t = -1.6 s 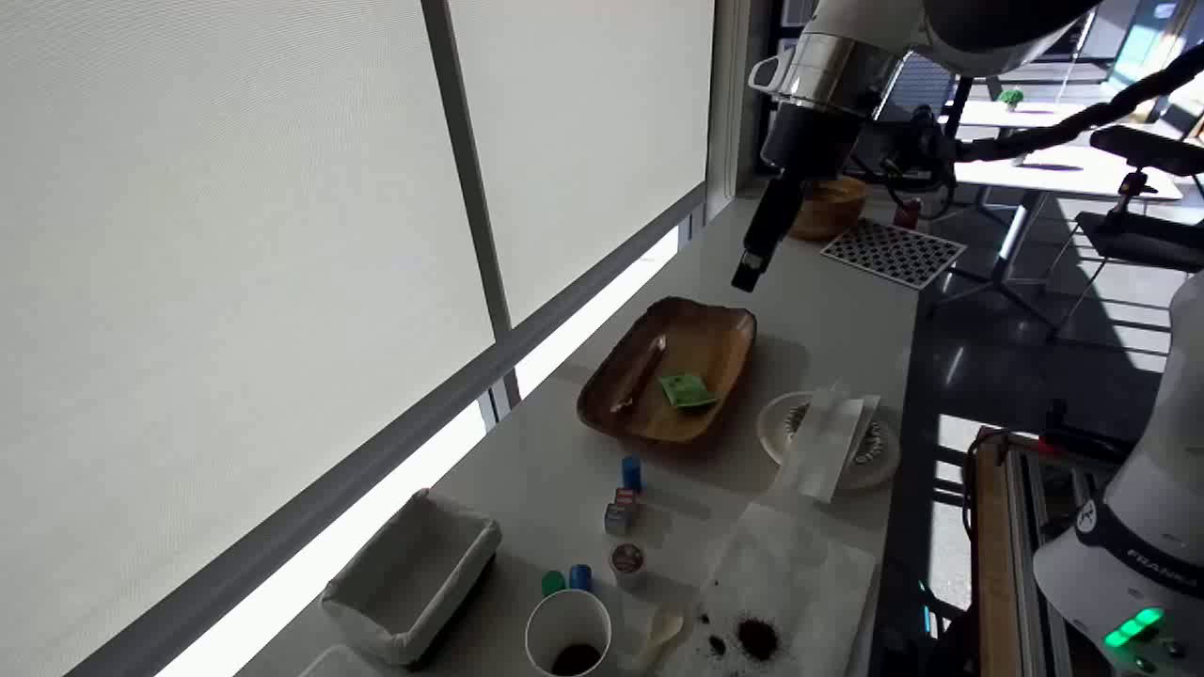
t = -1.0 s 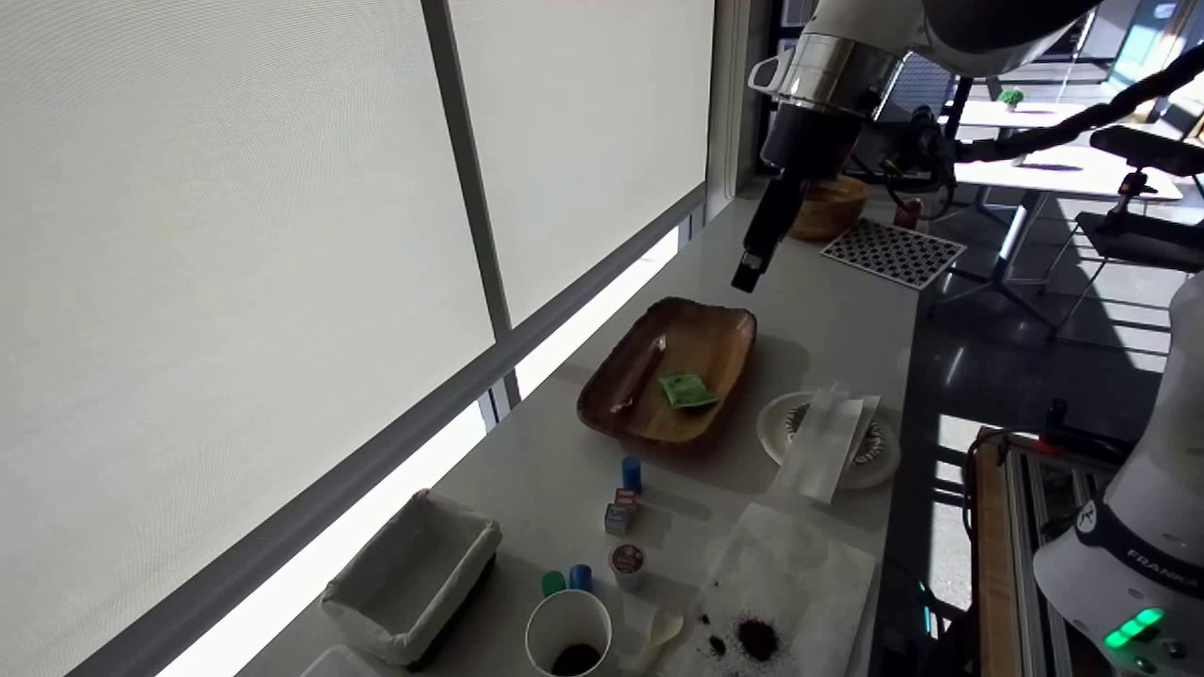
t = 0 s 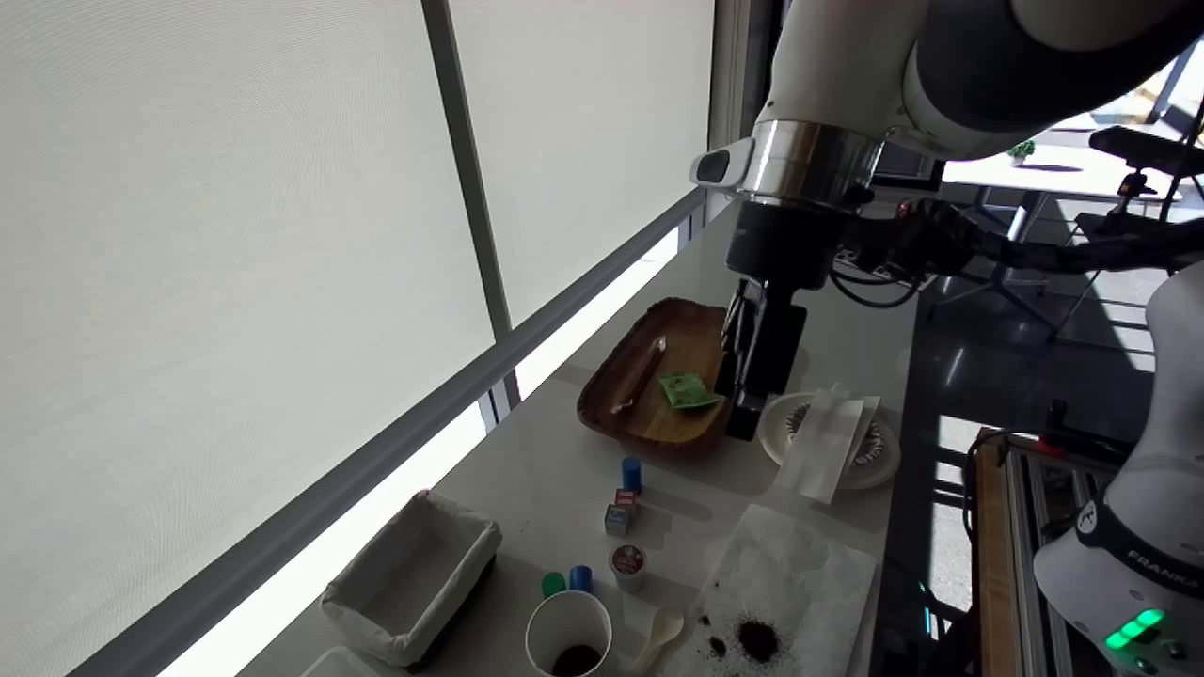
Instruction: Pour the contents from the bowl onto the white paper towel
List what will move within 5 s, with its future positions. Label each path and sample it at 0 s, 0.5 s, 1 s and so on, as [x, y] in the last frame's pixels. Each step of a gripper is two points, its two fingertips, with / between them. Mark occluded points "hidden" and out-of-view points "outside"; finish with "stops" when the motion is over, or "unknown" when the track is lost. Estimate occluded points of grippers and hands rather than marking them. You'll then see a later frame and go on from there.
gripper: [724, 394]/[737, 434] [705, 474]/[711, 529] [699, 477]/[708, 530] [707, 576]/[726, 646] [672, 630]/outside [668, 617]/outside [712, 658]/outside outside [732, 669]/outside [729, 663]/outside [719, 675]/outside

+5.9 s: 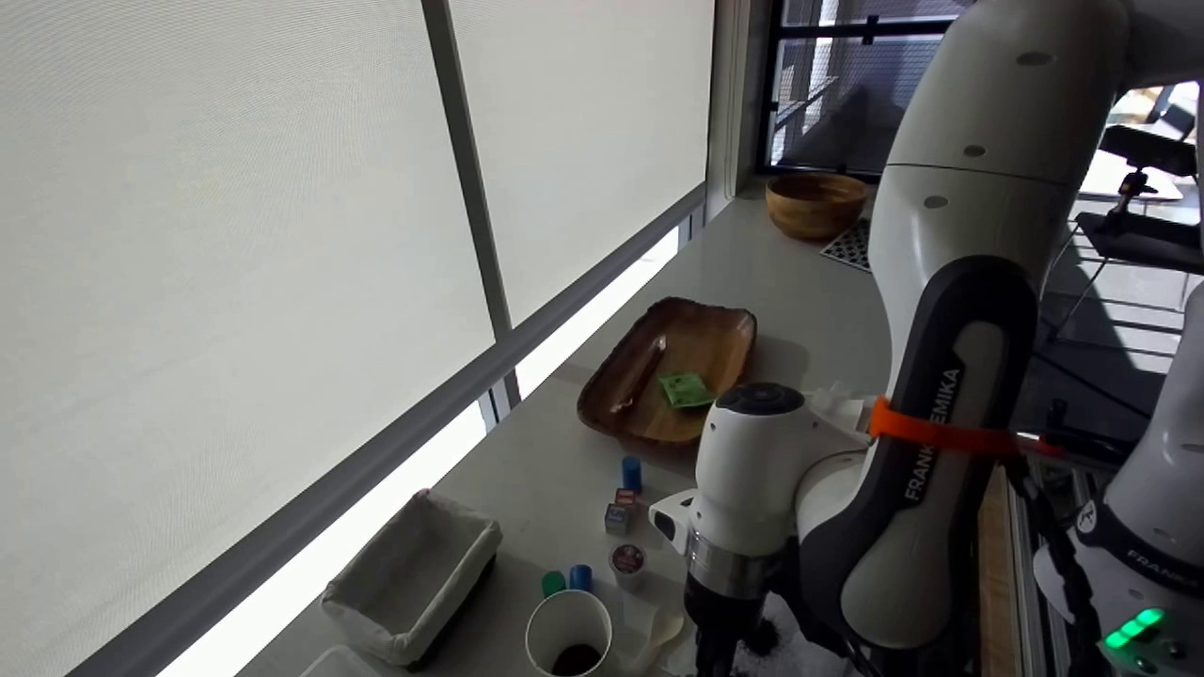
patterned paper bowl: hidden hidden hidden [765, 651] [737, 583] [736, 569] [730, 557] [717, 557] [707, 557] [701, 556] [697, 555]
dark coffee beans: hidden hidden hidden [751, 655] [726, 589] [724, 579] [721, 568] [709, 569] [700, 570] [694, 572] [689, 573]
gripper: outside outside outside [767, 599]/[767, 604] [743, 520]/[742, 524] [744, 507]/[744, 511] [737, 497]/[736, 501] [724, 497]/[723, 501] [714, 494]/[713, 499] [705, 497]/[704, 501] [702, 495]/[701, 499]

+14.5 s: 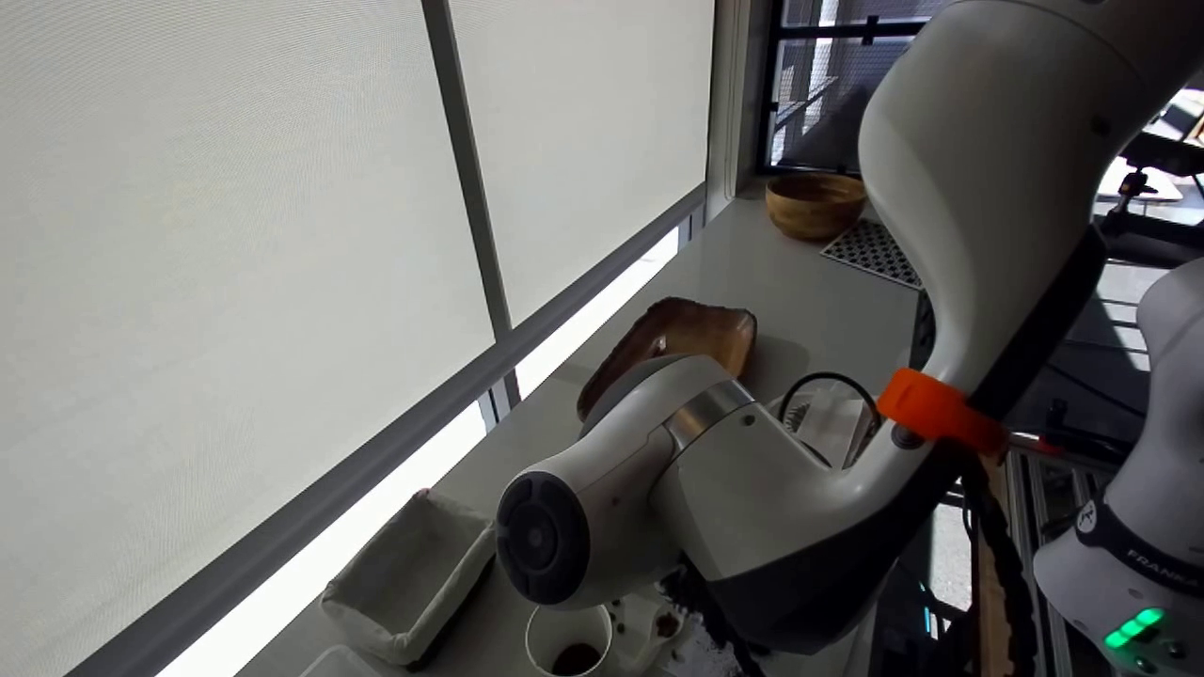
patterned paper bowl: [715, 583] [713, 583] [711, 583] [711, 583] [711, 583] [709, 583] [705, 583] [726, 579] [726, 570] [698, 562] [670, 542]
dark coffee beans: [687, 594] [686, 593] [685, 592] [685, 592] [685, 592] [682, 593] [681, 595] [704, 595] [695, 591] [664, 582] [636, 559]
gripper: [705, 506]/[703, 510] [704, 505]/[702, 509] [706, 501]/[705, 505] [705, 502]/[704, 507] [704, 504]/[703, 508] [705, 502]/[704, 507] [701, 512]/[700, 517] [754, 516]/[752, 520] [765, 520]/[762, 523] [735, 531]/[731, 533] [712, 533]/[708, 534]

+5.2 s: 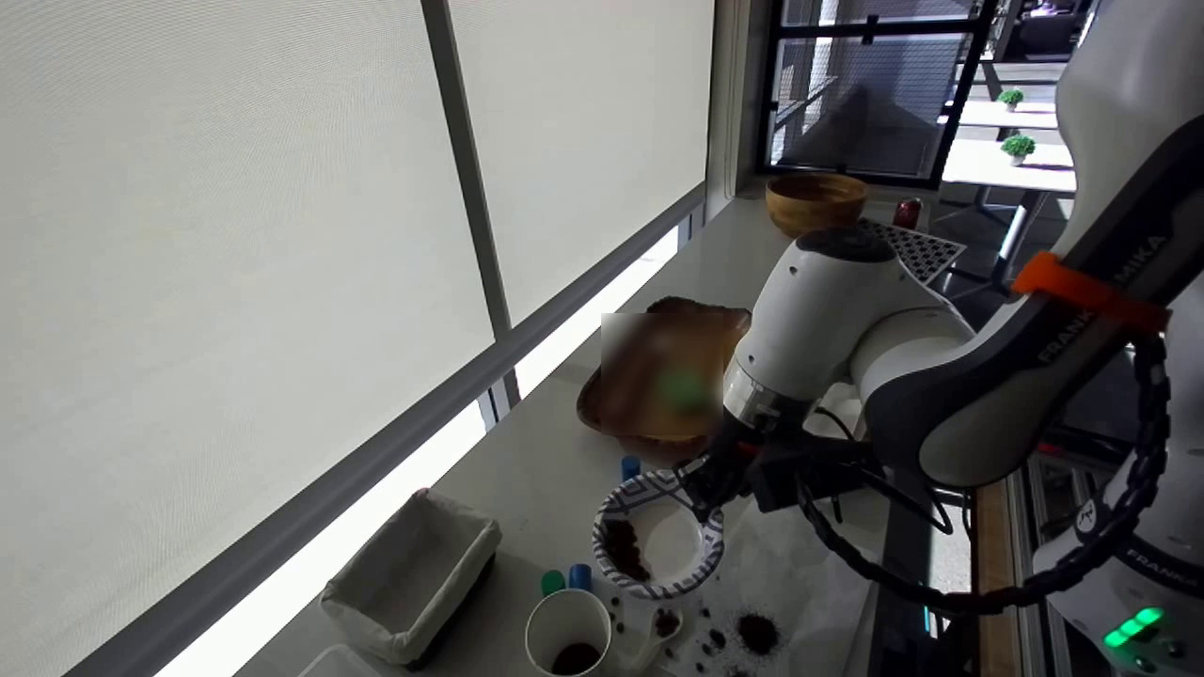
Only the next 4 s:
patterned paper bowl: [658, 534] [616, 475] [574, 467] [563, 464] [555, 449] [541, 460] stops
dark coffee beans: [625, 549] [585, 487] [546, 479] [536, 477] [532, 458] [517, 465] stops
gripper: [703, 515]/[700, 516] [660, 455]/[656, 456] [613, 451]/[610, 452] [609, 451]/[606, 452] [597, 442]/[593, 442] [580, 451]/[577, 451] [579, 457]/[568, 457] [600, 440]/[559, 439] [600, 425]/[544, 432]

